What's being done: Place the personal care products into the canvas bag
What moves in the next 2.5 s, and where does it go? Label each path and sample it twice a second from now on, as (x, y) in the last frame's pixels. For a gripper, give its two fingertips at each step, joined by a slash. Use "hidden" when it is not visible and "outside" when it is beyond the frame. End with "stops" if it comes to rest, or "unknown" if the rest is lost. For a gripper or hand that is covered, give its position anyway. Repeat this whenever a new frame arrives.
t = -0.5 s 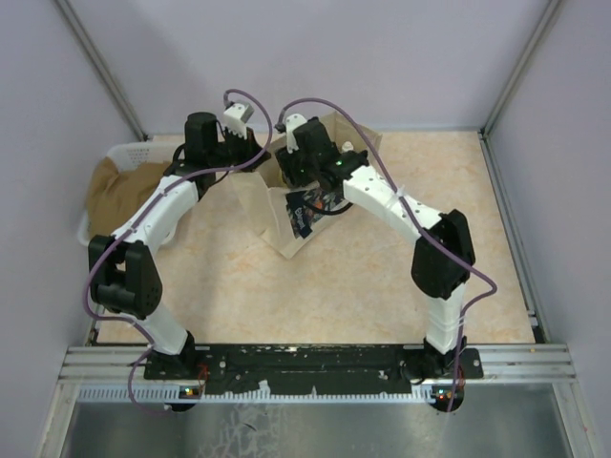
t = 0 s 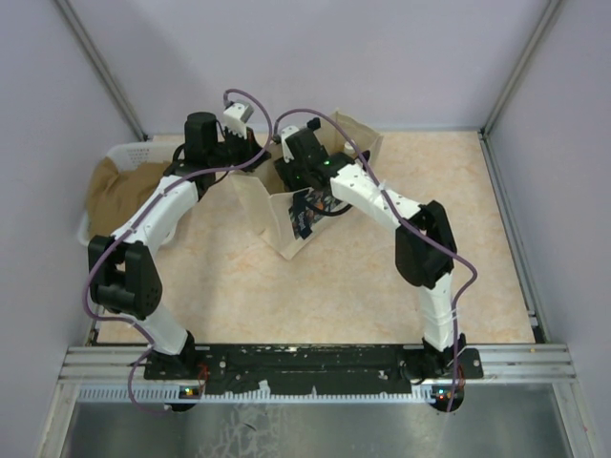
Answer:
robot's left gripper: (269, 154)/(269, 154) (269, 155)/(269, 155) (255, 136)/(279, 146) (203, 114)/(235, 115) (180, 142)/(208, 131) (180, 147)/(207, 133)
robot's right gripper: (290, 188)/(303, 181) (283, 172)/(312, 157) (305, 151)/(340, 136) (380, 122)/(418, 118) (426, 161)/(461, 166) (429, 161)/(464, 167)

